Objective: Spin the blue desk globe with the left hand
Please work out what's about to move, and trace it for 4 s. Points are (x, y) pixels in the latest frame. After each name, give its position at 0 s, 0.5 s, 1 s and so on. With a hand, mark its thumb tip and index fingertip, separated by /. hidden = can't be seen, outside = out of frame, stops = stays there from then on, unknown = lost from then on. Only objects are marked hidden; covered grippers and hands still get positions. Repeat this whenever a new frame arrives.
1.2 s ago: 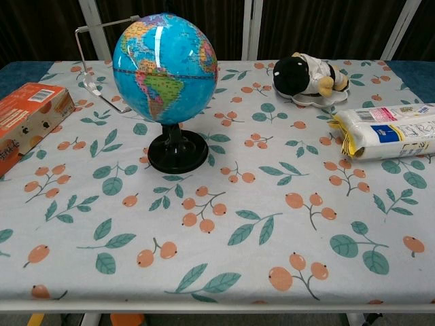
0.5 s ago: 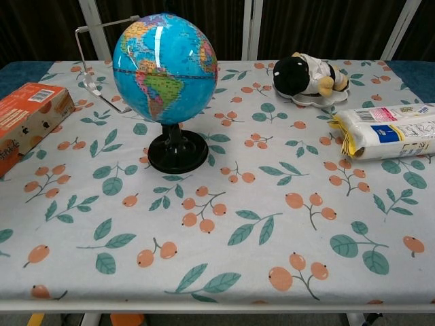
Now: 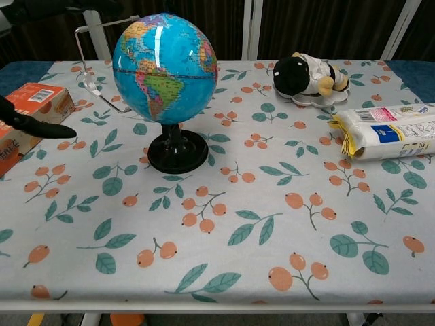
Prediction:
black and silver robot hand: (75, 134)/(122, 10) (98, 142)/(147, 24) (91, 142)/(136, 30) (73, 134)/(111, 23) (65, 126)/(101, 14) (100, 138)/(146, 19) (99, 143)/(145, 29) outside outside

